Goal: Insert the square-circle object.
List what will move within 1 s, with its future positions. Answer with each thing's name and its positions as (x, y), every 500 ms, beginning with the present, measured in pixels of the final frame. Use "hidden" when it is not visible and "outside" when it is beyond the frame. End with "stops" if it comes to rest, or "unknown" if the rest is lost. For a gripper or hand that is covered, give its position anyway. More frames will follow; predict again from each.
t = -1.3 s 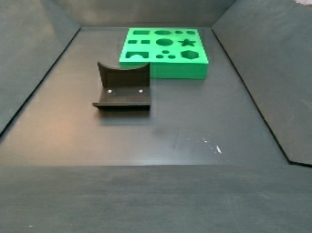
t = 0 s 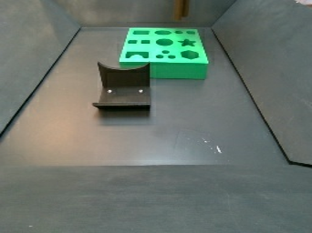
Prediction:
brown square-circle peg: (181, 6) (184, 9) (185, 11)

